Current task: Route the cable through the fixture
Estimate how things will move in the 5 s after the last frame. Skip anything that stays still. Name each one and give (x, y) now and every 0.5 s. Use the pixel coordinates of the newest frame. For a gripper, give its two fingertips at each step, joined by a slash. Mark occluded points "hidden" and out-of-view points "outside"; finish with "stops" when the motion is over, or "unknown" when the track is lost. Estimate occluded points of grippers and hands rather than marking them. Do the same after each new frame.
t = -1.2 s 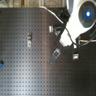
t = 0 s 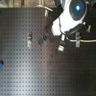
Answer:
white cable with colored bands: (66, 31) (66, 30) (65, 29) (63, 30) (62, 30) (62, 31) (62, 31) (62, 32) (62, 32) (62, 32) (63, 32)
robot's right gripper: (64, 26)/(65, 26) (60, 24)/(61, 23) (58, 22)/(58, 22) (57, 21)/(57, 21) (58, 21)/(59, 22) (59, 21)/(60, 22) (59, 21)/(60, 22) (60, 21)/(60, 22) (59, 20)/(59, 20) (59, 21)/(59, 22) (61, 21)/(61, 22)

